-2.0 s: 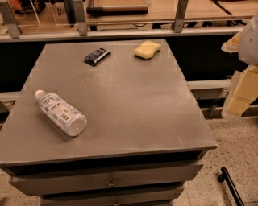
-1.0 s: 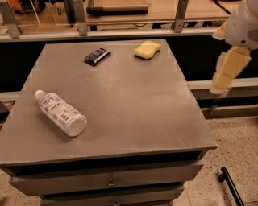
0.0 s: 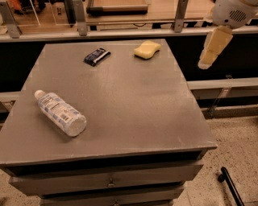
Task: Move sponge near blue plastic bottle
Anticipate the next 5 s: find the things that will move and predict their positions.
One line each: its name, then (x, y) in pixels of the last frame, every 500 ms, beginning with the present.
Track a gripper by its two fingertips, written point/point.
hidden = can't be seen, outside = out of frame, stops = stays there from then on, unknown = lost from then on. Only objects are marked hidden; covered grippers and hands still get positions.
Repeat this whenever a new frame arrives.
robot gripper: (202, 67)/(204, 19) (187, 62)/(195, 12) (172, 58)/(185, 4) (169, 56)/(183, 5) (164, 58)/(182, 12) (159, 54)/(189, 14) (157, 49)/(191, 13) (154, 47)/(184, 15) (146, 44)/(172, 16) (142, 48)/(168, 19) (139, 51)/(164, 22)

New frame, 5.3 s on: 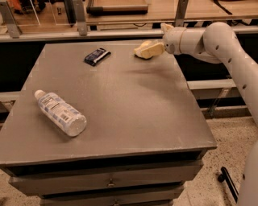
yellow sponge: (147, 50) (147, 50) (147, 50) (147, 50) (147, 50) (147, 50) (147, 49) (146, 49) (146, 49) (146, 45) (148, 43)
robot gripper: (136, 54)/(162, 25) (135, 57)/(160, 30) (135, 58)/(160, 33) (135, 57)/(160, 35) (134, 57)/(160, 37) (135, 57)/(161, 37) (136, 55)/(158, 39) (137, 53)/(153, 41) (138, 52)/(151, 41) (139, 49)/(151, 38) (142, 47)/(152, 35)

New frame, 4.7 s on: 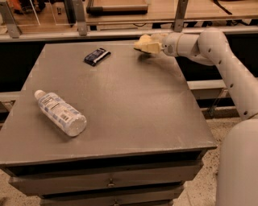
yellow sponge: (146, 44) (150, 42) (154, 41) (150, 47) (144, 60) (132, 79) (117, 101) (115, 102) (110, 102) (100, 105) (93, 107)
robot gripper: (139, 48)/(151, 37) (143, 47)/(153, 34) (147, 46)/(156, 32) (146, 53)/(152, 37) (143, 67)/(146, 48) (131, 88)/(132, 67) (117, 111)/(115, 87) (116, 110)/(113, 89) (111, 111)/(108, 89) (103, 113)/(97, 90) (97, 115)/(89, 92)

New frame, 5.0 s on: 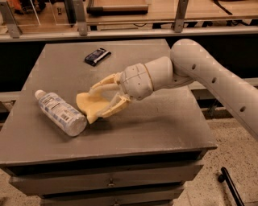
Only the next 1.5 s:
yellow sponge: (93, 107) (92, 103) (100, 108) (100, 108)
robot gripper: (97, 115)/(89, 92) (97, 117)/(87, 82) (110, 131)/(90, 67) (113, 131)/(92, 67)

